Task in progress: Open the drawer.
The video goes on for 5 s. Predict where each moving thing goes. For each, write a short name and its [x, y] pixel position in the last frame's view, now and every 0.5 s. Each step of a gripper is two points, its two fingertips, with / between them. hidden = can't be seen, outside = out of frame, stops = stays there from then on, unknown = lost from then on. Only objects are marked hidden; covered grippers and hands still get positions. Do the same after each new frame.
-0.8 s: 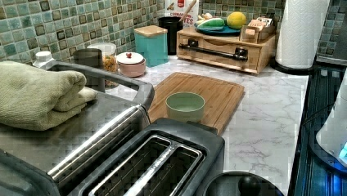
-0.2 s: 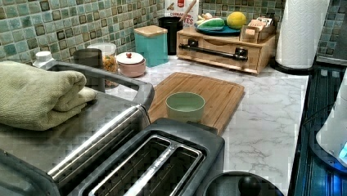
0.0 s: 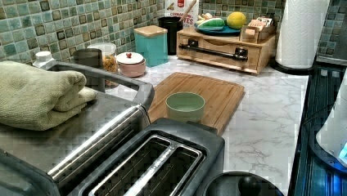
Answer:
black robot gripper: outside [142, 8]/[166, 6] [162, 13]/[183, 10] [182, 17]/[200, 15] [188, 27]/[206, 23] [192, 38]/[208, 32] [195, 48]/[210, 41] [197, 57]/[211, 48] [198, 67]/[211, 56] [199, 67]/[212, 57] [192, 67]/[209, 57]

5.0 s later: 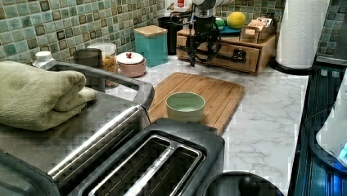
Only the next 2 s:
wooden drawer with black handle: [223, 48] [212, 57] [205, 62] stops
black robot gripper: [192, 67]/[209, 57] [175, 80]/[192, 68] [164, 88]/[182, 75] stops

